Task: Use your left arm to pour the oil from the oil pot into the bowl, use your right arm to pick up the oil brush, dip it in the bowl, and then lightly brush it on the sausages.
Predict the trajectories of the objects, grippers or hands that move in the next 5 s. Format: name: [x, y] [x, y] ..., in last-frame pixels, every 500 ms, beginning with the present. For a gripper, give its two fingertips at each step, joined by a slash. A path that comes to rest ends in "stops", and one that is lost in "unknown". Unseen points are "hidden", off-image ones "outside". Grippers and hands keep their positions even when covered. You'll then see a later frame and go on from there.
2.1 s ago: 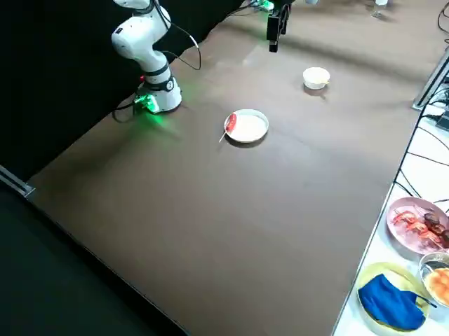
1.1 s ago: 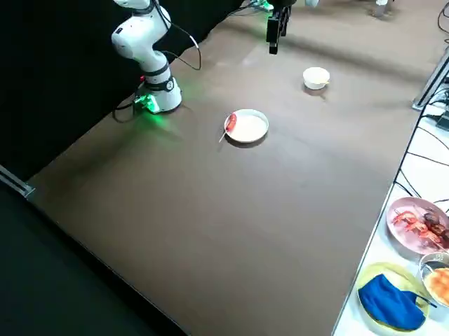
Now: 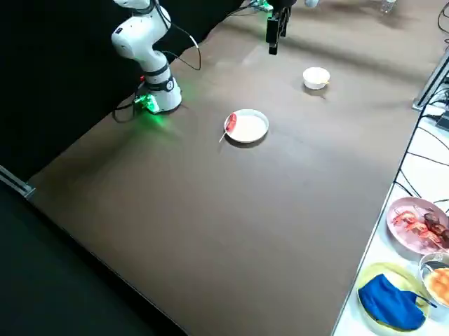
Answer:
clear oil bottle with white cap: [388, 3] [387, 1] [380, 1] [368, 7] [356, 15] [344, 25] [332, 36] [328, 42] [334, 42] [350, 28] [366, 15]
robot's left gripper: outside outside outside/[391, 1] [363, 12]/[373, 15] [347, 24]/[357, 25] [331, 36]/[341, 36] [321, 44]/[331, 44] [323, 51]/[334, 50] [325, 53]/[336, 52] [331, 50]/[342, 49] [353, 26]/[363, 26]

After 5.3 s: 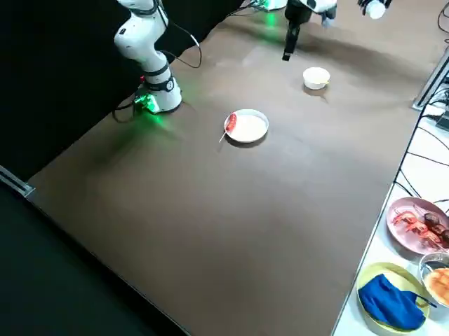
clear oil bottle with white cap: [375, 8] [383, 4] [392, 0] [387, 0] [381, 0] [379, 1] [377, 1] [375, 3] stops
robot's left gripper: [365, 14]/[375, 15] [378, 6]/[387, 8] [385, 1]/[394, 3] outside outside outside outside outside stops
robot's right gripper: [286, 60]/[288, 44] [299, 57]/[300, 39] [322, 60]/[321, 43] [333, 70]/[331, 58] [332, 79]/[329, 68] [336, 84]/[332, 73] [329, 88]/[326, 78] [325, 89]/[322, 80] stops

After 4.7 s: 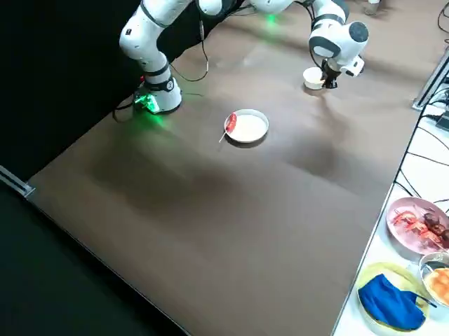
wooden oil brush: [319, 80] [319, 80] [319, 80] [319, 79] [319, 79] [311, 78] [302, 78] [292, 78] [260, 100] [245, 108] [241, 116]
robot's right gripper: [324, 86]/[322, 80] [324, 86]/[322, 80] [324, 86]/[322, 80] [324, 85]/[323, 81] [325, 82]/[325, 80] [322, 76]/[322, 75] [317, 69]/[317, 68] [299, 76]/[300, 75] [267, 104]/[267, 103] [253, 108]/[253, 107] [251, 114]/[251, 113]

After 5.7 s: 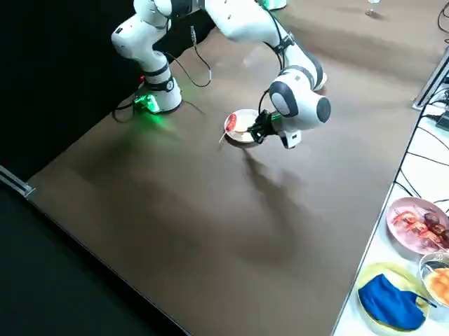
wooden oil brush: [241, 131] [241, 126] [242, 119] [244, 111] [244, 113] [244, 123] [243, 126] [243, 116] [243, 110] [243, 115] [242, 121]
robot's right gripper: [250, 130]/[250, 129] [253, 124]/[253, 123] [252, 115]/[252, 114] [257, 103]/[257, 102] [252, 113]/[252, 112] [251, 124]/[251, 123] [256, 122]/[256, 121] [256, 112]/[256, 111] [255, 104]/[255, 103] [253, 110]/[253, 109] [253, 119]/[253, 118]

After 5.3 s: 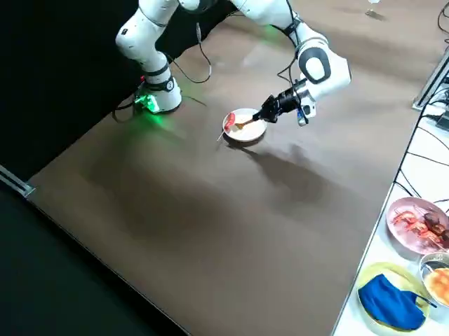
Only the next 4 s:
wooden oil brush: [242, 125] [243, 119] [243, 114] [252, 105] [265, 92] [282, 79] [302, 67] [307, 73] [309, 83]
robot's right gripper: [255, 119]/[255, 118] [256, 116]/[256, 115] [255, 110]/[255, 109] [262, 102]/[262, 101] [274, 90]/[275, 89] [287, 76]/[287, 76] [308, 63]/[308, 62] [320, 71]/[321, 70] [318, 80]/[319, 79]

